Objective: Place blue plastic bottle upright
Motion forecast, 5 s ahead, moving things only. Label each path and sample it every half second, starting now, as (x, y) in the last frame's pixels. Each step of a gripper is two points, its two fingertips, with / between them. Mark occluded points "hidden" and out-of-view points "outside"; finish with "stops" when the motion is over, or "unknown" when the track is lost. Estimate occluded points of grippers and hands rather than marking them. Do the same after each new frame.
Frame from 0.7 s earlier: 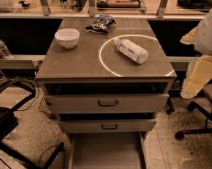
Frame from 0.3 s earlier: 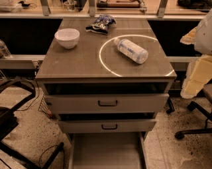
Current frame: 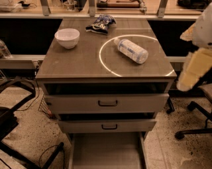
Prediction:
robot gripper with yellow fingers: (182, 88)/(182, 37) (162, 64)/(180, 29) (145, 46)/(174, 23) (132, 37)/(165, 22) (124, 41)/(155, 26) (122, 46)/(153, 33) (120, 50)/(149, 37) (120, 53)/(144, 42) (126, 54)/(139, 46) (125, 53)/(137, 45) (125, 53)/(137, 45)

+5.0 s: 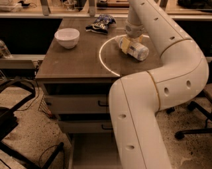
clear plastic bottle with blue label: (133, 48) (139, 43) (150, 38) (160, 35) (160, 31) (160, 30) (156, 31) (153, 33) (150, 36) (148, 39) (146, 39)
robot gripper with yellow fingers: (125, 53)/(137, 45) (130, 47)/(142, 40) (141, 41)/(149, 35) (151, 37)/(156, 31) (152, 36)/(156, 29) (152, 35)/(156, 28) (150, 37)/(153, 30) (146, 39)/(150, 32) (143, 42)/(148, 35) (141, 44)/(146, 37) (139, 45)/(144, 38)

